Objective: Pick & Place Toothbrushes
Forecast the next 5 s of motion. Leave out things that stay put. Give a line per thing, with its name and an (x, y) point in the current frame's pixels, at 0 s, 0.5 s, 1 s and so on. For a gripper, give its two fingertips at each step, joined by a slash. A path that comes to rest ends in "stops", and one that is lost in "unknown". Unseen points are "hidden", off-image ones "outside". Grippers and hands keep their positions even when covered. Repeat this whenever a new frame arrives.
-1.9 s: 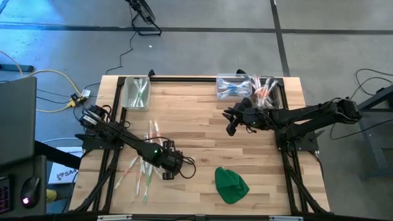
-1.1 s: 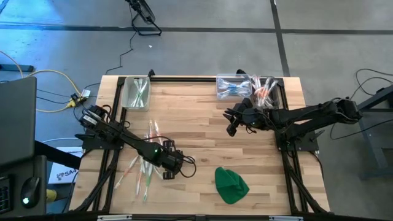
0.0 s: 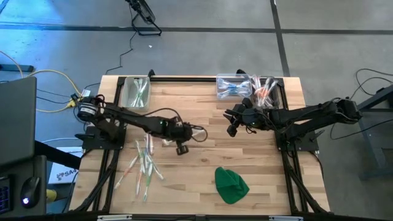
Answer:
wrapped green toothbrush: (183, 136) (189, 122) (169, 105) (149, 89) (140, 90) (138, 93) stops
robot's left gripper: (187, 137)/(187, 137) (193, 122)/(193, 122) (173, 97)/(174, 97) (149, 82)/(149, 82) (135, 86)/(135, 86) (136, 87)/(136, 87) (136, 89)/(142, 91) (140, 91)/(144, 93) (147, 92)/(150, 94) (161, 99)/(163, 101) (171, 104)/(172, 107)

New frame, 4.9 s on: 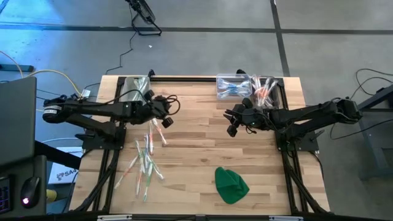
robot's left gripper: (169, 102)/(171, 105) (171, 106)/(173, 108) (173, 107)/(175, 110) (172, 124)/(174, 127) (157, 147)/(160, 148) (136, 149)/(140, 149) (136, 150)/(139, 150) (135, 148)/(141, 148) (136, 149)/(144, 149) (140, 151)/(147, 152) (141, 151)/(149, 153)

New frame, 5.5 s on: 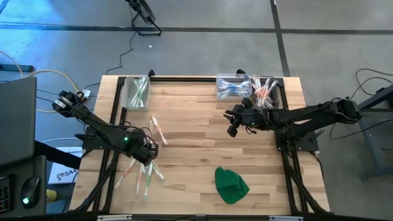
wrapped green toothbrush: (141, 157) (141, 157) (141, 157) (142, 155) (142, 155) (143, 152) (147, 145) (152, 137) (157, 123) (156, 109) (148, 93)
robot's left gripper: (141, 150)/(149, 151) (134, 146)/(142, 146) (135, 147)/(140, 146) (134, 146)/(138, 145) (135, 145)/(140, 144) (141, 143)/(142, 143) (140, 128)/(140, 128) (149, 104)/(149, 104) (156, 99)/(156, 99) (174, 95)/(174, 95) (154, 78)/(154, 78)

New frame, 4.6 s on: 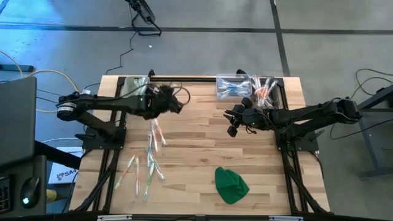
wrapped green toothbrush: (156, 107) (146, 89) (141, 90) stops
robot's left gripper: (172, 91)/(172, 91) (149, 74)/(149, 74) (144, 80)/(144, 80) (142, 82)/(142, 82) (140, 82)/(146, 83) (145, 79)/(151, 81) (146, 77)/(152, 80) (154, 85)/(160, 89) (165, 106)/(169, 112) (162, 142)/(166, 146) (151, 159)/(156, 163)

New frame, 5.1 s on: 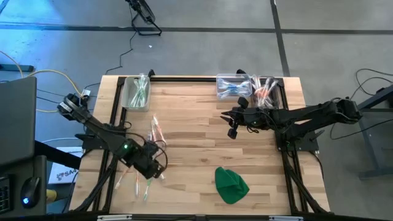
robot's left gripper: (152, 162)/(156, 166) (155, 175)/(160, 180) (146, 172)/(151, 176) (149, 171)/(154, 175) (150, 174)/(156, 177) (150, 173)/(155, 176) (148, 174)/(154, 177) (148, 174)/(153, 177) (149, 175)/(152, 176) (150, 175)/(152, 177) (156, 176)/(158, 177)

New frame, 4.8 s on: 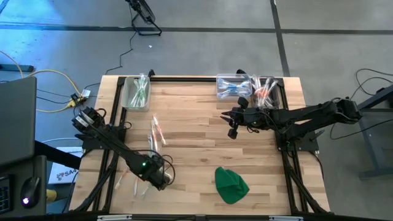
wrapped green toothbrush: (153, 181) (158, 172) (156, 152) (145, 120) (137, 92) (136, 85) (137, 89) (137, 92) (136, 94) stops
robot's left gripper: (154, 177)/(156, 178) (160, 172)/(161, 173) (167, 153)/(168, 154) (158, 107)/(160, 108) (135, 75)/(137, 76) (130, 74)/(132, 74) (132, 76)/(134, 77) (135, 80)/(136, 81) (135, 82)/(139, 84) (131, 81)/(137, 85) (142, 86)/(149, 90)

